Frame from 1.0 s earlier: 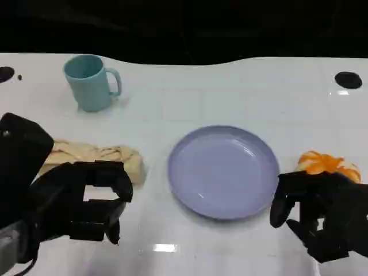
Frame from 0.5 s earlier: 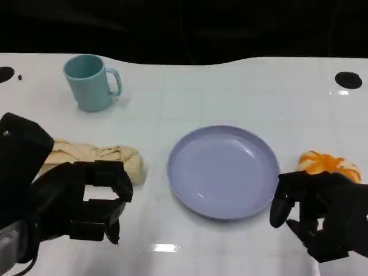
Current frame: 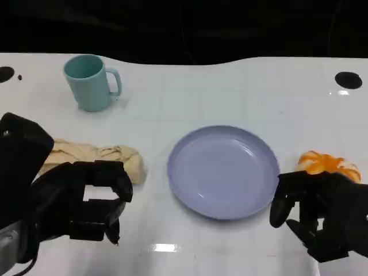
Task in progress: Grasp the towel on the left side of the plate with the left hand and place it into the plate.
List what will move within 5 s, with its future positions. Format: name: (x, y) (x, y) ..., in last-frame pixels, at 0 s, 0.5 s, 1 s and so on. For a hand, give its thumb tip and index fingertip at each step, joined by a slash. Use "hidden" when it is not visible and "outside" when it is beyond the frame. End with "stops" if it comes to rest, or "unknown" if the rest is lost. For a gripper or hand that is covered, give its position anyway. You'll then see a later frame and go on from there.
rolled beige towel: (89, 163) (89, 163) (89, 163) (89, 163) (88, 162) (87, 161) (86, 160) (88, 157) (100, 143) (146, 135) (190, 145)
left black robot hand: (124, 203)/(129, 200) (120, 192)/(129, 191) (127, 198)/(140, 158) (118, 205)/(126, 142) (112, 195)/(119, 143) (105, 184)/(112, 145) (101, 175)/(107, 146) (104, 171)/(112, 145) (112, 160)/(124, 132) (157, 155)/(172, 124) (192, 164)/(212, 132)
right black robot hand: (287, 221)/(275, 226) (287, 221)/(275, 226) (286, 221)/(274, 226) (282, 223)/(270, 228) (281, 223)/(268, 228) (280, 223)/(267, 229) stops

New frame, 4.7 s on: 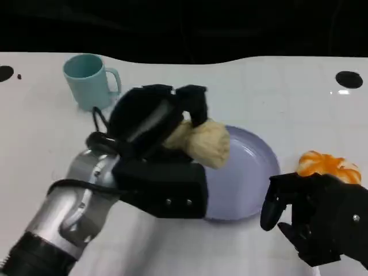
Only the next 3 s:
rolled beige towel: (172, 136) (202, 151) (225, 163) stops
left black robot hand: (183, 156)/(199, 125) (198, 170)/(221, 137) (203, 176)/(231, 146) (171, 155)/(195, 147) (140, 157)/(159, 161) (124, 182)/(136, 183) (127, 186)/(135, 186)
right black robot hand: (279, 224)/(266, 229) (278, 224)/(265, 230) (277, 224)/(264, 230) (276, 223)/(264, 230) (278, 221)/(265, 227) (282, 217)/(270, 224) (285, 216)/(273, 223)

